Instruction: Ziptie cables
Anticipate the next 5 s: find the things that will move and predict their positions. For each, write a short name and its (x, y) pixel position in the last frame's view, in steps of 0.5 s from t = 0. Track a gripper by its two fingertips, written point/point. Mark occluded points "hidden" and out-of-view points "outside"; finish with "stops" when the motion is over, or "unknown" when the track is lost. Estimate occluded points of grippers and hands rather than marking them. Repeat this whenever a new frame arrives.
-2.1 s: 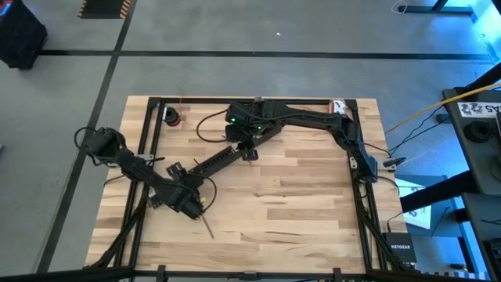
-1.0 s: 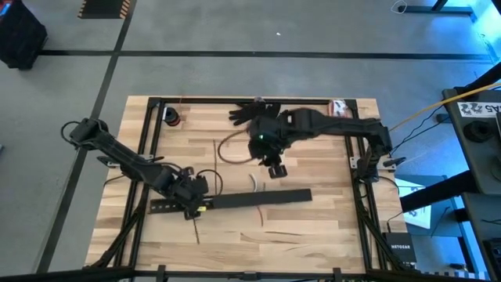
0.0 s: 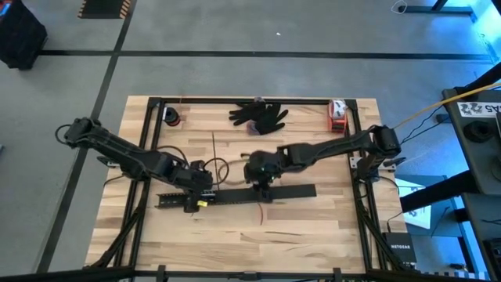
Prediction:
black slotted cable duct: (211, 197) (211, 197) (211, 198) (211, 206) stops
black zip tie: (216, 163) (215, 163) (216, 164) (215, 171) stops
robot's left gripper: (208, 187)/(207, 199) (218, 191)/(218, 204) (222, 190)/(222, 202) (224, 198)/(223, 211) (221, 200)/(221, 212) (220, 197)/(220, 210) (224, 199)/(225, 212) (225, 201)/(225, 218) (224, 198)/(226, 218) (225, 198)/(227, 218) (215, 203)/(216, 221)
robot's right gripper: (248, 189)/(248, 183) (247, 197)/(245, 183) (253, 198)/(250, 184) (253, 198)/(250, 184) (251, 199)/(249, 185) (243, 207)/(242, 192) (244, 208)/(242, 193) (243, 206)/(243, 192) (243, 206)/(243, 192) (245, 209)/(243, 194) (240, 210)/(238, 195)

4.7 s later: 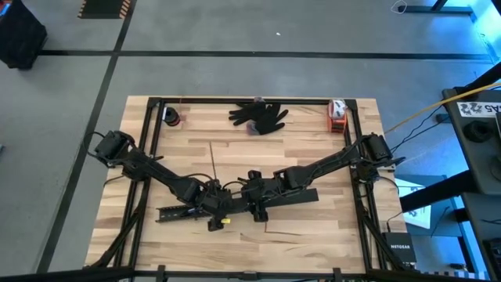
black duct cover strip: (265, 201) (265, 201) (264, 202) (264, 202) (264, 202) (264, 203) (256, 208) stops
robot's left gripper: (224, 200)/(225, 218) (211, 201)/(212, 220) (212, 205)/(212, 223) (210, 208)/(208, 227) (210, 207)/(210, 225) (211, 208)/(211, 224) (216, 210)/(216, 221) (217, 206)/(218, 220) (205, 205)/(205, 221) (191, 207)/(190, 224) (196, 210)/(197, 226)
robot's right gripper: (244, 209)/(243, 194) (239, 211)/(238, 196) (236, 211)/(236, 196) (229, 212)/(229, 198) (233, 215)/(231, 201) (233, 215)/(231, 204) (221, 218)/(221, 206) stops

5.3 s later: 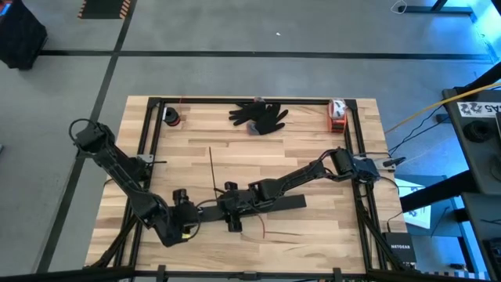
robot's left gripper: (196, 208)/(197, 225) (195, 209)/(196, 224) (202, 209)/(202, 222) (203, 212)/(203, 222) (201, 212)/(202, 222) (195, 207)/(196, 217) (195, 207)/(196, 222) (191, 206)/(188, 227) (191, 201)/(192, 221) (189, 200)/(190, 220) (193, 204)/(193, 220)

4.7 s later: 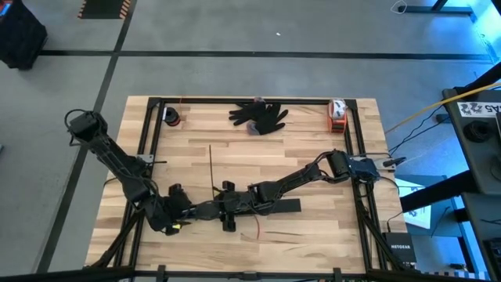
robot's left gripper: (191, 204)/(190, 223) (194, 205)/(194, 218) (198, 211)/(198, 222) (202, 206)/(202, 219) (200, 195)/(199, 212) (182, 190)/(185, 207) (185, 184)/(187, 200) (169, 183)/(167, 200) (178, 197)/(180, 213) (186, 205)/(185, 220) (187, 206)/(187, 219)

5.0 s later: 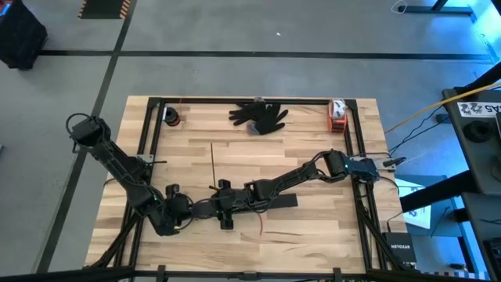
black slotted cable duct: (207, 210) (209, 212) (210, 213) (210, 213) (210, 213) (212, 213) (215, 214) (217, 217) stops
black duct cover strip: (244, 206) (244, 208) (245, 208) (244, 208) (242, 209) (241, 210) (243, 211) stops
black zip tie: (214, 174) (215, 176) (214, 177) (213, 178) (216, 178) (221, 180) (223, 181) (225, 184) stops
red wire: (260, 219) (261, 222) (262, 222) (262, 222) (262, 223) (265, 224) (267, 224) (269, 227) stops
robot's left gripper: (187, 206)/(187, 219) (191, 209)/(190, 218) (191, 211)/(190, 221) (195, 210)/(195, 225) (198, 211)/(197, 222) (202, 209)/(200, 223) (186, 207)/(185, 222) (188, 212)/(187, 224) (195, 215)/(195, 225) (191, 213)/(190, 227) (182, 214)/(182, 228)
robot's right gripper: (211, 213)/(211, 201) (207, 214)/(208, 203) (211, 217)/(210, 206) (210, 217)/(210, 205) (206, 218)/(207, 206) (207, 219)/(207, 207) (208, 218)/(208, 207) (207, 218)/(208, 207) (204, 222)/(205, 210) stops

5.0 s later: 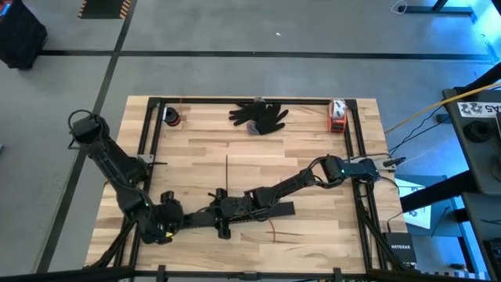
black slotted cable duct: (220, 217) (226, 219) (226, 217) (226, 217) (232, 217) (233, 217) stops
black zip tie: (227, 186) (233, 183) (232, 183) (232, 183) (237, 182) (238, 181) (237, 181) (239, 181) stops
red wire: (272, 226) (279, 227) (279, 227) (279, 226) (284, 226) (285, 226) (285, 226) (287, 226) stops
robot's left gripper: (182, 214)/(182, 228) (193, 218)/(192, 228) (196, 218)/(194, 231) (182, 218)/(181, 233) (190, 219)/(190, 229) (194, 218)/(193, 230) (181, 219)/(180, 234) (185, 218)/(185, 229) (191, 219)/(190, 230) (183, 222)/(181, 236) (179, 222)/(179, 235)

